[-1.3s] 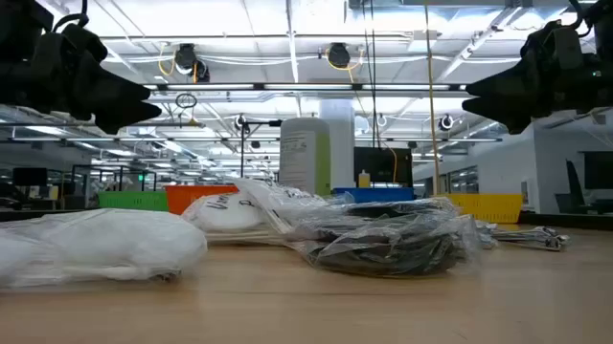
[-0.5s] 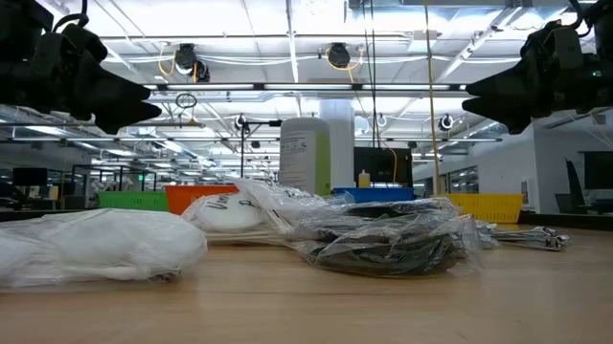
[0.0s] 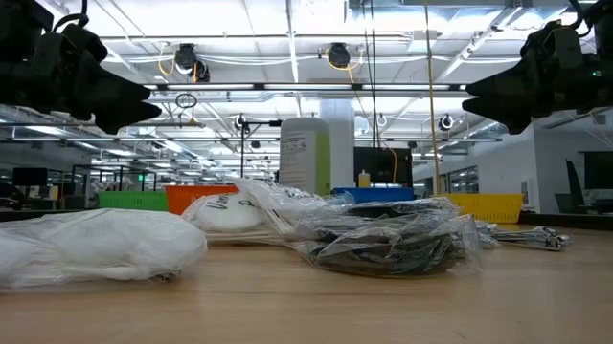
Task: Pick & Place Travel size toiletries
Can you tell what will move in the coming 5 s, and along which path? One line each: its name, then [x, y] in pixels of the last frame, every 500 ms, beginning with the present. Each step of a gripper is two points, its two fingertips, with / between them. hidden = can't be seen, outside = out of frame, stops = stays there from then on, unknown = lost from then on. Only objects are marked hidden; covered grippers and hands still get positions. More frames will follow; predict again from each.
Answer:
robot's right gripper: [470, 97]/[466, 109] [470, 97]/[466, 109] [470, 97]/[466, 109] [470, 97]/[466, 109] [470, 97]/[466, 109] [470, 97]/[466, 109] [470, 97]/[466, 109] [470, 73]/[465, 95] [468, 86]/[464, 108] outside/[443, 22] [406, 103]/[416, 120]

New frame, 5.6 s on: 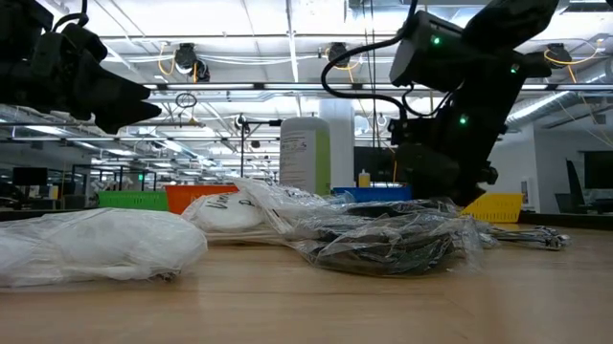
silver nail clipper: hidden hidden [442, 177] [441, 123] [447, 122] [453, 152] [459, 185] hidden hidden hidden hidden
robot's right gripper: [414, 216]/[432, 213] [423, 220]/[430, 219] [421, 187]/[424, 188] [419, 102]/[421, 104] [426, 104]/[428, 104] [436, 135]/[438, 135] [449, 168]/[451, 167] [446, 168]/[452, 167] [422, 155]/[429, 156] [412, 65]/[409, 78] outside

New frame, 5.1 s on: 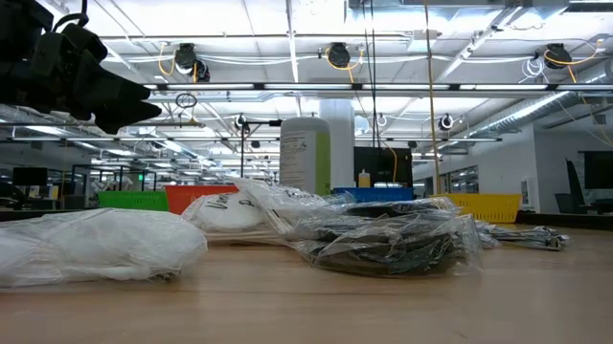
silver nail clipper: [525, 236] [526, 235] [526, 234] [544, 235] [573, 237] [596, 238] [595, 237] [594, 237] [562, 218] [425, 125] [447, 134]
robot's right gripper: outside [463, 156]/[467, 160] [490, 220]/[498, 219] [521, 218]/[539, 220] [561, 228]/[581, 230] [516, 196]/[519, 203] [584, 201]/[553, 204] outside/[605, 239] [538, 224]/[535, 224] [418, 112]/[418, 113] [436, 117]/[437, 117]

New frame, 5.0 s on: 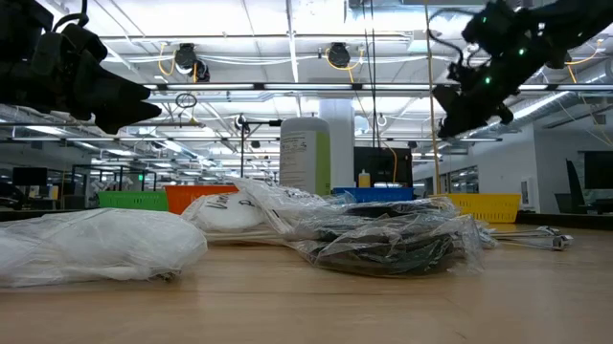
silver nail clipper: [447, 134] [462, 182] hidden hidden hidden hidden hidden hidden hidden hidden hidden
silver nail clipper: [531, 239] [531, 239] [531, 239] [531, 239] [531, 239] [531, 239] [531, 239] [531, 239] [537, 238] [542, 222] [483, 137]
robot's right gripper: [436, 117]/[437, 117] [451, 160]/[453, 160] [445, 162]/[450, 162] [399, 127]/[401, 132] outside [417, 38]/[409, 64] [508, 188]/[499, 190] [522, 229]/[516, 224] [525, 228]/[522, 225] [527, 217]/[525, 216] [484, 121]/[484, 124]

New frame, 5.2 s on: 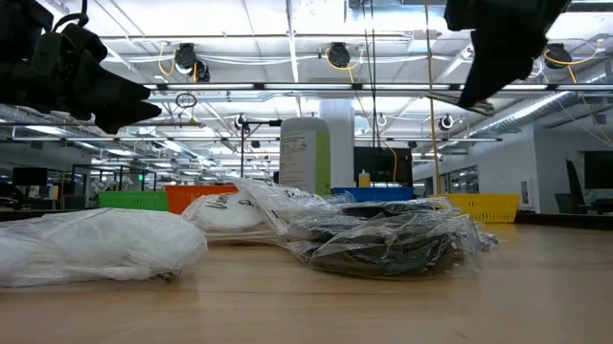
silver nail clipper: [460, 103] [460, 123] [462, 152] [464, 175] hidden hidden hidden hidden hidden hidden hidden
plastic-wrapped nail clipper: [466, 233] [466, 233] [466, 233] [466, 233] [466, 233] [466, 233] [478, 233] [497, 234] [515, 234] [524, 234] [526, 234]
robot's right gripper: [461, 98]/[462, 100] [451, 113]/[454, 112] [450, 143]/[453, 143] [453, 155]/[458, 155] [445, 155]/[455, 156] [381, 65]/[379, 83] [403, 111]/[403, 124] [435, 219]/[438, 220] [465, 210]/[465, 212] [488, 197]/[489, 200] [498, 205]/[500, 205]

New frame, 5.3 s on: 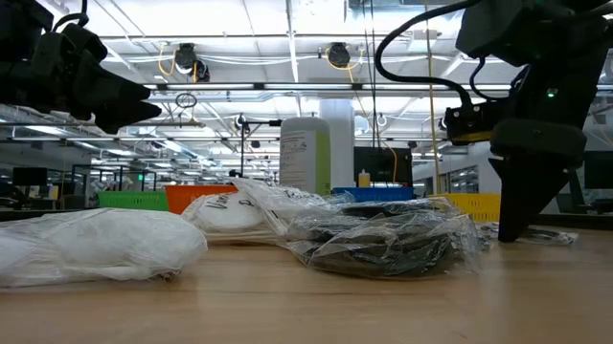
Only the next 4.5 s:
plastic-wrapped nail clipper: [527, 234] [522, 228] [494, 190] [452, 130] [468, 152] [465, 173] hidden hidden hidden hidden
robot's right gripper: [506, 225]/[508, 222] [512, 231]/[513, 230] [476, 179]/[477, 180] [438, 116]/[440, 117] [457, 134]/[460, 133] [453, 153]/[458, 152] [454, 157]/[461, 155] [390, 93]/[391, 100] outside [412, 126]/[401, 125]

